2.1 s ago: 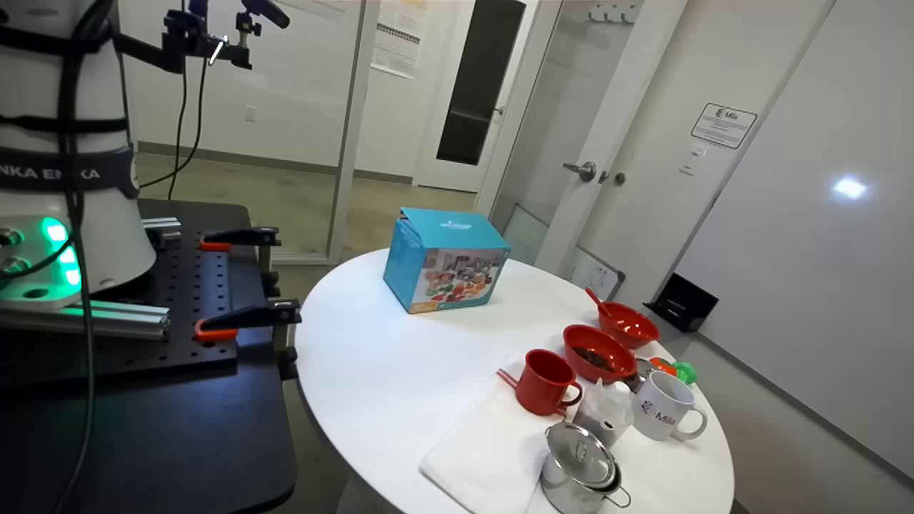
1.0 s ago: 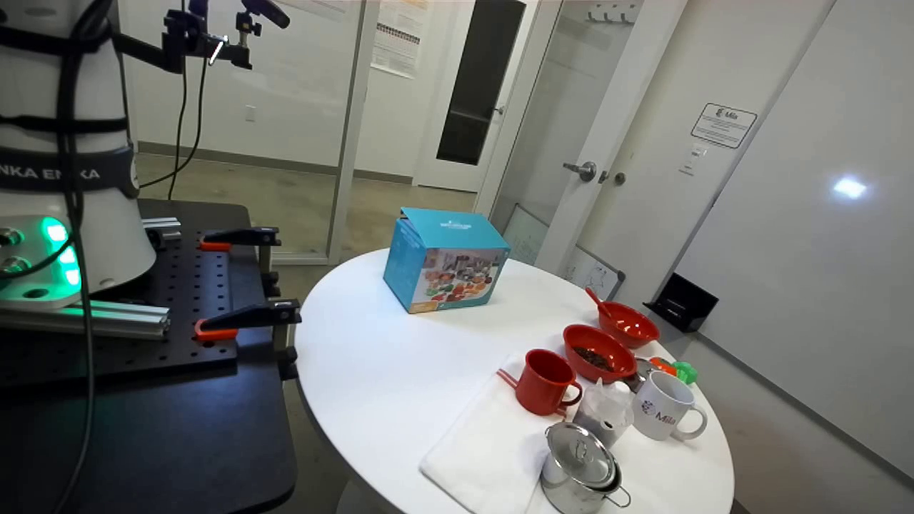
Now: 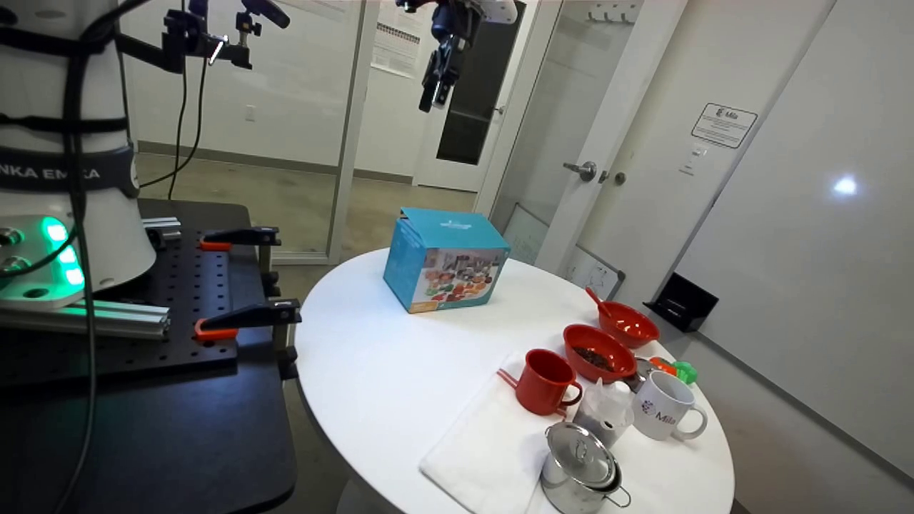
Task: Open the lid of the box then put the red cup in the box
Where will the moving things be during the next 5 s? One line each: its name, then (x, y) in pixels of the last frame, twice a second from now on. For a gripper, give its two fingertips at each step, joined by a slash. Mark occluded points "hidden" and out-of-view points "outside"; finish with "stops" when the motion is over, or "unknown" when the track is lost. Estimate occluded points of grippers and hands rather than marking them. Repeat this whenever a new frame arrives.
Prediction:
hinged cardboard box lid: (454, 228) (454, 228) (454, 228) (454, 228) (454, 228) (454, 228) (455, 228) (456, 227) (459, 223) (466, 219) (476, 218)
gripper: (440, 110)/(427, 113) (438, 122)/(424, 125) (430, 137)/(417, 137) (427, 155)/(412, 156) (426, 181)/(410, 185) (438, 196)/(421, 203) (441, 205)/(425, 213) (443, 209)/(427, 218) (458, 197)/(443, 207) (474, 182)/(461, 193) (485, 185)/(477, 198)

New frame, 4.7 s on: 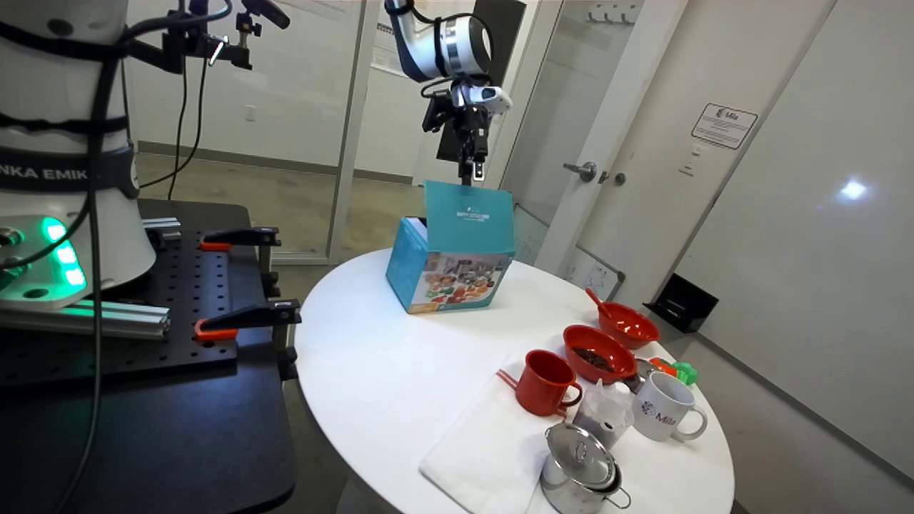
hinged cardboard box lid: (470, 218) (481, 217) (484, 218) (484, 220) (484, 223) (485, 226) (486, 228) (486, 229) (487, 232) (488, 242) (487, 255)
gripper: (481, 181)/(470, 193) (483, 190)/(478, 202) (472, 193)/(473, 200) (466, 186)/(470, 190) (460, 202)/(468, 200) (459, 218)/(471, 214) (462, 207)/(475, 202) (459, 205)/(472, 204) (451, 213)/(467, 213) (446, 243)/(464, 239) (448, 262)/(466, 257)

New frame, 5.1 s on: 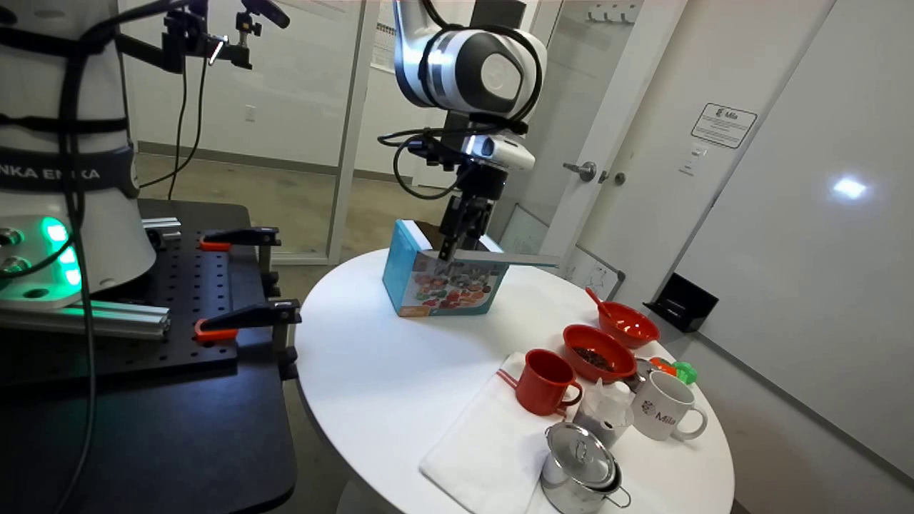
hinged cardboard box lid: (487, 257) (482, 274) (474, 278) (466, 281) (459, 284) (462, 281) (468, 276) stops
gripper: (447, 263)/(466, 258) (435, 286)/(459, 280) (430, 290)/(455, 282) (412, 280)/(439, 269) (412, 278)/(439, 266) (413, 277)/(440, 265) (418, 263)/(440, 252) (439, 255)/(463, 245) (455, 265)/(493, 257) (460, 266)/(504, 258) (438, 288)/(478, 282)

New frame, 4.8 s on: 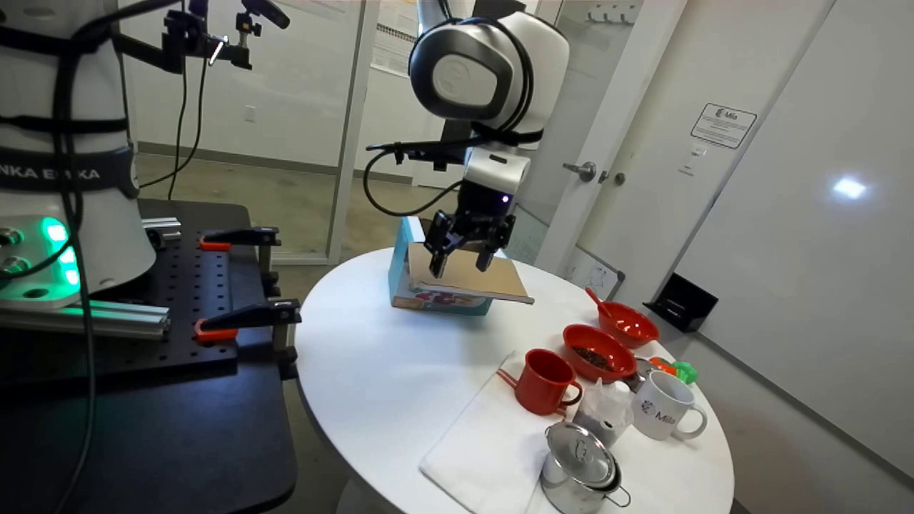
red cup: (546, 383) (546, 383) (546, 383) (546, 383) (546, 383) (546, 383) (546, 383) (544, 380) (549, 348) (561, 301) (571, 271)
gripper: (440, 276)/(481, 270) (460, 299)/(500, 293) (507, 311)/(552, 305) (512, 323)/(552, 317) (513, 350)/(554, 347) (509, 363)/(548, 361) (518, 372)/(541, 371) (531, 372)/(535, 372) (545, 332)/(548, 331) (552, 281)/(554, 281) (565, 255)/(568, 254)

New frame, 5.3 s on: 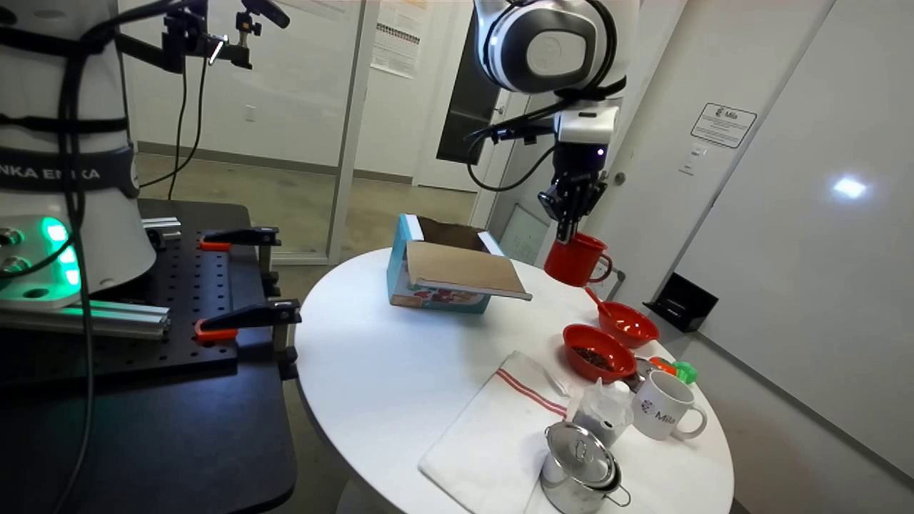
red cup: (576, 260) (529, 231) (489, 213) (466, 226) (454, 251) hidden hidden hidden hidden hidden hidden
gripper: (565, 243)/(567, 242) (522, 204)/(524, 203) (484, 195)/(485, 195) (466, 211)/(467, 211) (454, 239)/(455, 239) (447, 252)/(448, 252) (438, 263)/(440, 263) (434, 263)/(446, 260) (445, 251)/(467, 245) (454, 226)/(477, 221) (459, 203)/(478, 201)

